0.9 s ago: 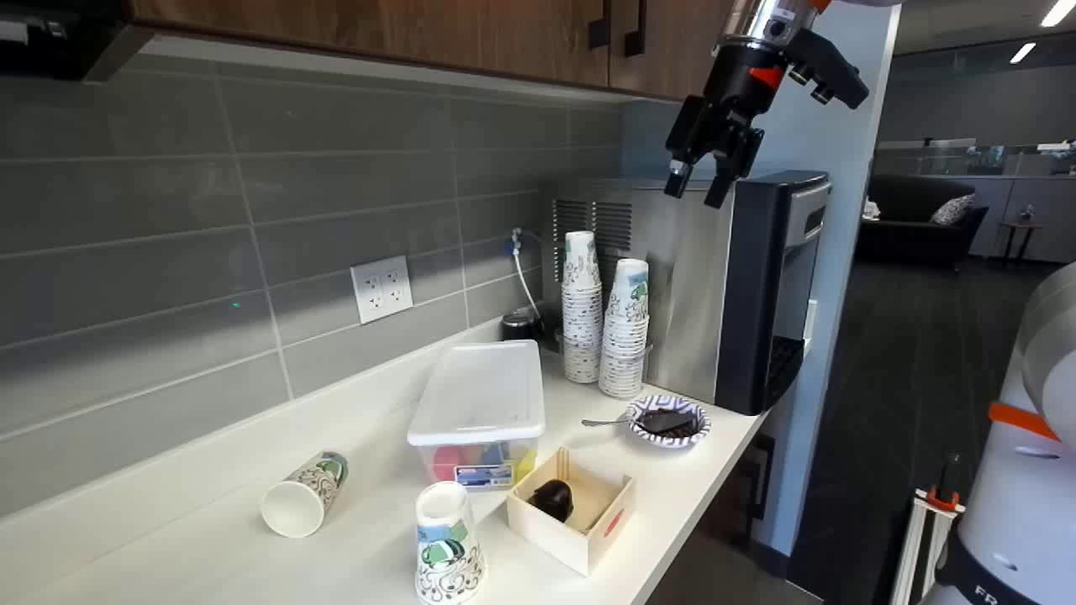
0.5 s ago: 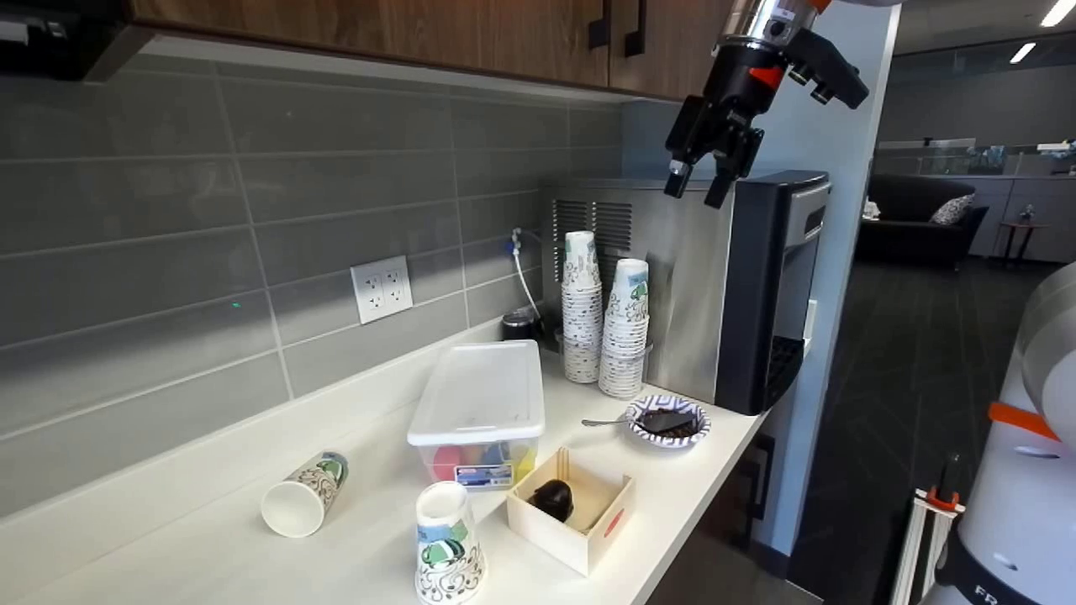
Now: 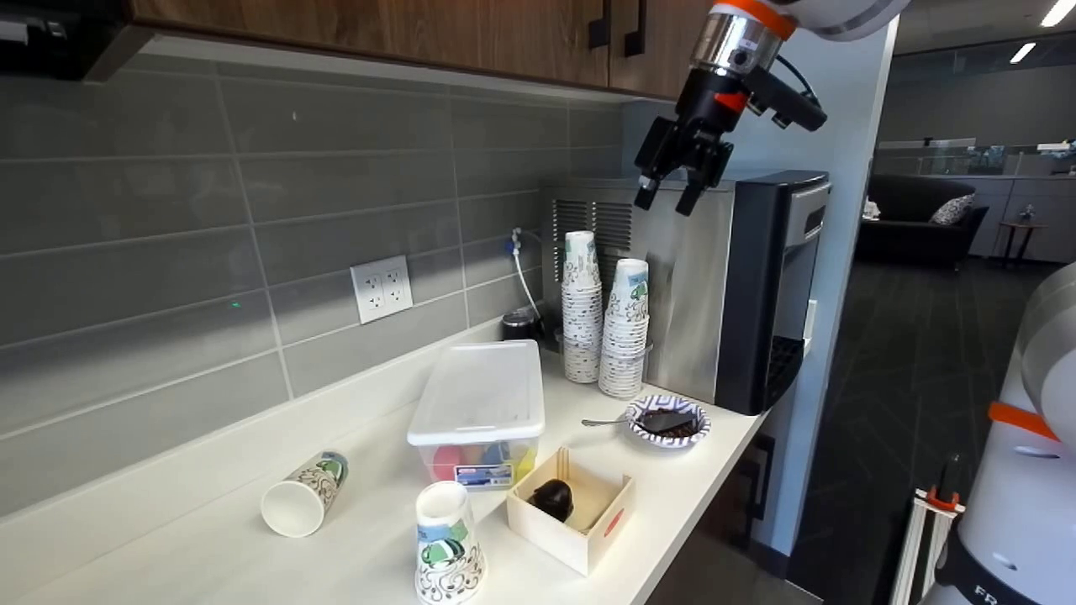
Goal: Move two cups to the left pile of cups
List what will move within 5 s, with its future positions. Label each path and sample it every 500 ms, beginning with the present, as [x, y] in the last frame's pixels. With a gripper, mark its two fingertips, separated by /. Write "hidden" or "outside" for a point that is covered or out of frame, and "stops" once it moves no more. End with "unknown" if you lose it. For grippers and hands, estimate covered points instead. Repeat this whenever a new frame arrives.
nested patterned paper cups: [629, 291] [629, 291] [629, 291] [629, 291] [629, 291] [622, 292] [626, 285] [631, 277] [636, 254] [638, 229] [633, 221]
patterned paper cup: [627, 301] [627, 301] [627, 301] [627, 301] [627, 301] [622, 302] [626, 295] [631, 287] [635, 267] [638, 274] [644, 365]
gripper: [682, 214]/[644, 209] [654, 244]/[619, 251] [653, 245]/[622, 259] [637, 254]/[609, 272] [626, 268]/[603, 285] [617, 269]/[610, 274] [617, 269]/[615, 270] [622, 257]/[621, 258] [626, 227]/[624, 229] [630, 202]/[627, 203] [626, 185]/[624, 186]

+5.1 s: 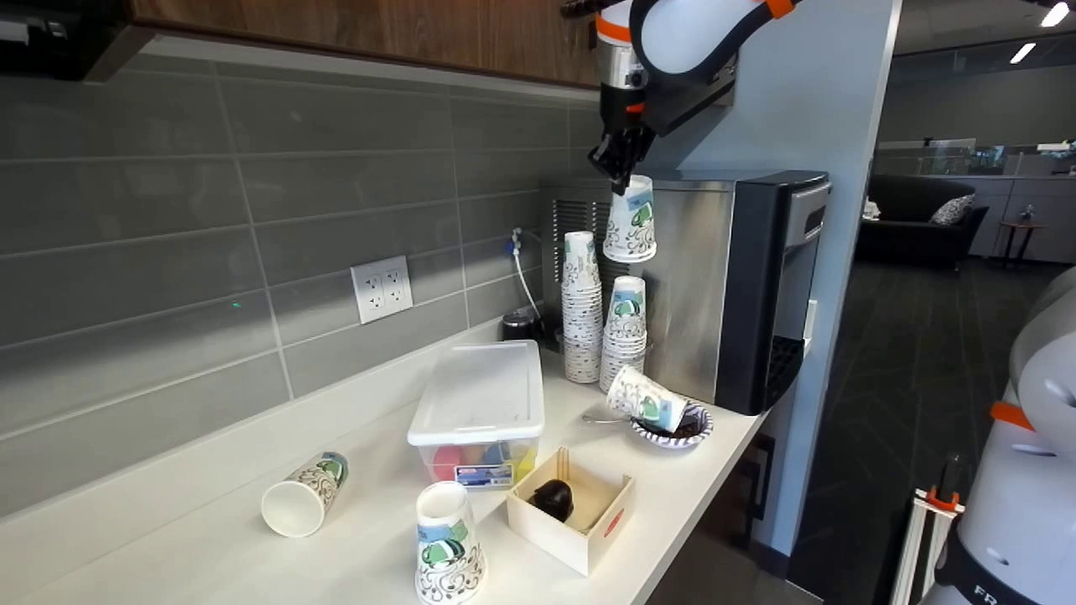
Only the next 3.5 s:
nested patterned paper cups: [630, 220] [585, 261] [552, 323] [521, 387] [490, 442] [452, 455] [432, 459] [435, 468]
gripper: [621, 189]/[619, 190] [578, 225]/[577, 226] [532, 264]/[530, 265] [501, 338]/[500, 341] [479, 405]/[478, 408] [439, 412]/[438, 415] [420, 415]/[419, 418] [423, 425]/[422, 428]

